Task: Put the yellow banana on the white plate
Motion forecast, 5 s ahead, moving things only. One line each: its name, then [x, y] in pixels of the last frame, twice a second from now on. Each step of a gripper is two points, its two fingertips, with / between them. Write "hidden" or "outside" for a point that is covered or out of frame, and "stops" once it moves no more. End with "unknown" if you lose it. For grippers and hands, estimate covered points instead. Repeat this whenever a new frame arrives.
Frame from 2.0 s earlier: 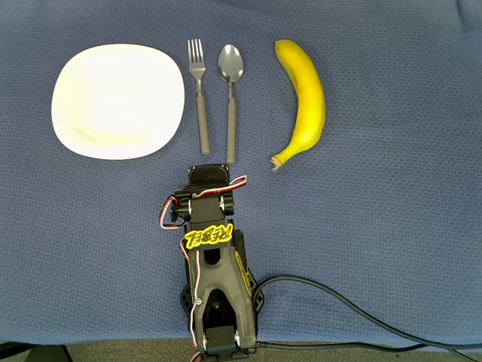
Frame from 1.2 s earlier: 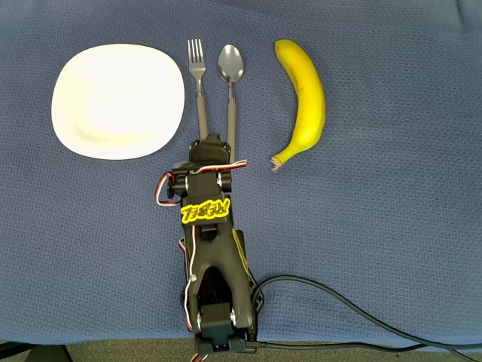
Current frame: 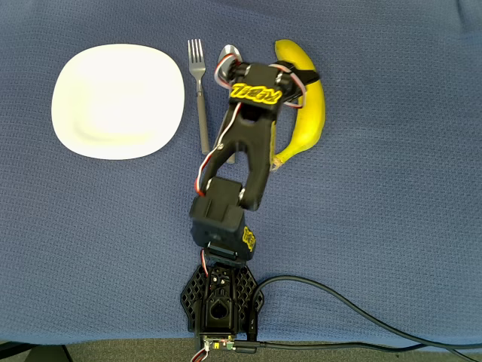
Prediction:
yellow banana: [306, 102] [306, 102] [306, 102] [306, 102] [306, 102] [306, 102] [303, 102] [294, 101] [268, 96] [209, 95] [151, 94]
black robot gripper: [269, 81]/[319, 76] [288, 78]/[349, 76] [289, 90]/[345, 93] [291, 92]/[348, 94] [293, 104]/[342, 109] [295, 108]/[332, 115] [294, 108]/[321, 115] [289, 107]/[314, 113] [268, 103]/[289, 103] [222, 106]/[231, 92] [175, 108]/[172, 81]

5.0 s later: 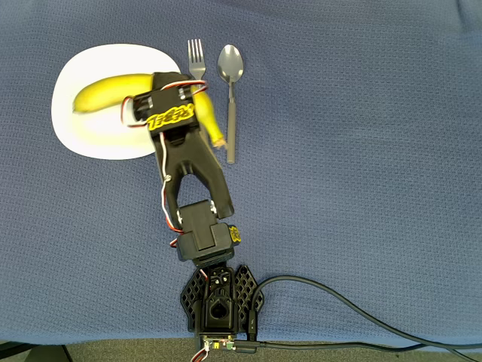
yellow banana: [151, 94] [146, 93] [142, 92] [133, 92] [130, 92] [121, 73] stops
black robot gripper: [175, 108]/[172, 81] [169, 105]/[164, 79] [162, 102]/[156, 77] [151, 100]/[145, 75] [148, 99]/[141, 73] [148, 97]/[142, 55] [154, 96]/[151, 56] [156, 93]/[152, 53] [166, 87]/[161, 50] [190, 118]/[188, 91] [214, 148]/[216, 132]

